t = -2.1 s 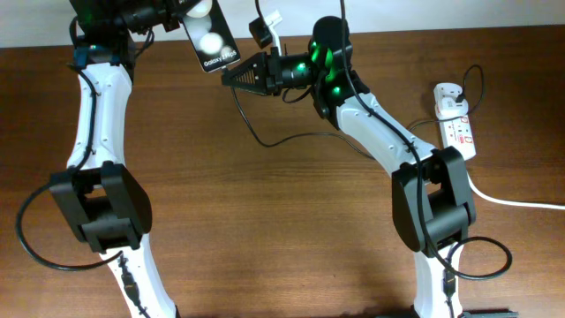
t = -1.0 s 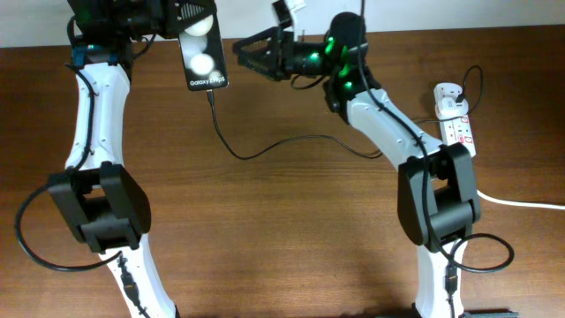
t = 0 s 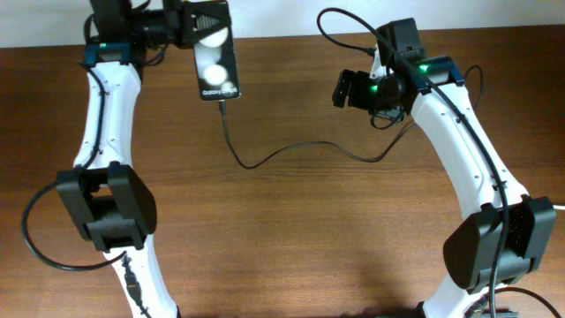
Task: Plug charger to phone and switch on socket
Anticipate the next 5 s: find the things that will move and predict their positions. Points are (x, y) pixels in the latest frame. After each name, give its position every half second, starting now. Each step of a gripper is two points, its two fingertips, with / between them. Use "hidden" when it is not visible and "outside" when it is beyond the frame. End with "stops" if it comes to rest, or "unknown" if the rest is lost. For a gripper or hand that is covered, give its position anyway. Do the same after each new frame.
black Galaxy phone: (215, 57) (236, 48) (242, 51) (246, 63) (251, 65) (271, 81) (289, 104) (296, 122) (303, 137) stops
black charger cable: (344, 145) (352, 144) (354, 148) (352, 158) (354, 166) (358, 172) (362, 177) stops
robot's left gripper: (230, 22)/(230, 22) (245, 10)/(245, 9) (252, 12)/(252, 12) (257, 32)/(257, 32) (262, 35)/(262, 35) (287, 64)/(288, 63) (302, 80)/(302, 80) (307, 102)/(307, 102) (314, 117)/(314, 117) stops
robot's right gripper: (335, 96)/(374, 107) (334, 136)/(370, 146) (329, 145)/(363, 156) (333, 161)/(368, 174) (334, 180)/(370, 192) (337, 191)/(374, 202) (341, 195)/(379, 206) (340, 192)/(378, 203) (337, 183)/(374, 194) (337, 159)/(372, 170) (335, 152)/(370, 163)

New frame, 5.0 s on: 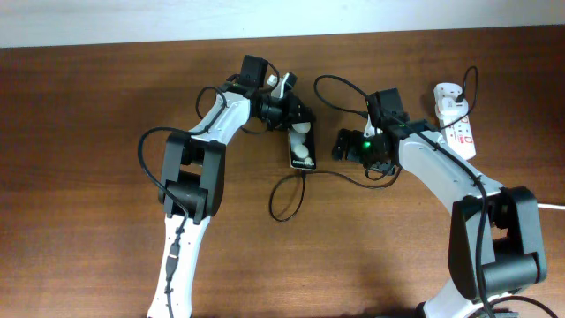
robot's left gripper: (312, 120)/(316, 117) (304, 125)/(325, 109) (291, 127)/(320, 111) (278, 137)/(309, 119) (275, 133)/(307, 116) (287, 131)/(320, 116) (226, 101)/(262, 86) (205, 75)/(248, 64) stops
robot's right gripper: (335, 152)/(370, 163) (335, 152)/(370, 163) (334, 151)/(369, 163) (334, 151)/(369, 163) (333, 152)/(368, 163) (333, 152)/(368, 163) (330, 150)/(364, 161) (342, 138)/(373, 155) (394, 78)/(433, 95) (495, 64)/(531, 89) (466, 88)/(498, 106)

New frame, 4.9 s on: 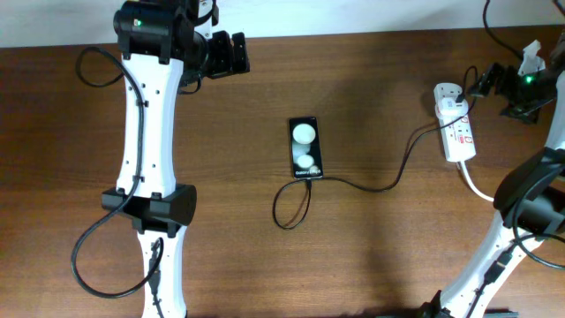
robot's right gripper: (468, 91)/(500, 110) (449, 92)/(480, 108) (432, 99)/(463, 114) (433, 100)/(463, 117) (429, 98)/(459, 115) (418, 104)/(445, 125) (410, 103)/(437, 125) (419, 100)/(449, 121) (463, 78)/(505, 102) (483, 78)/(529, 102) (483, 78)/(529, 102)

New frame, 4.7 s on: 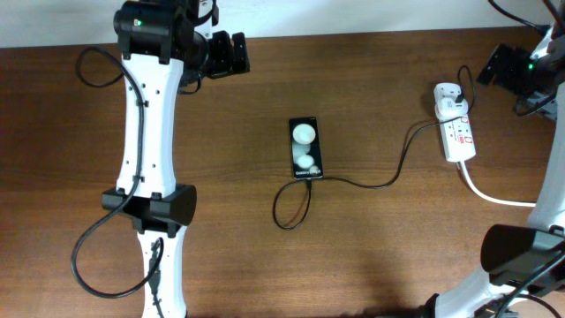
robot's left gripper: (205, 75)/(248, 64) (191, 77)/(236, 68) (174, 110)/(221, 108) (151, 180)/(198, 181) (145, 202)/(192, 202) stops
robot's right gripper: (483, 78)/(529, 102) (483, 78)/(529, 102) (483, 78)/(530, 103) (483, 79)/(530, 103) (483, 79)/(530, 103) (483, 79)/(530, 103) (483, 79)/(530, 103) (474, 85)/(516, 109) (433, 145)/(474, 157) (422, 182)/(462, 193) (423, 185)/(465, 195)

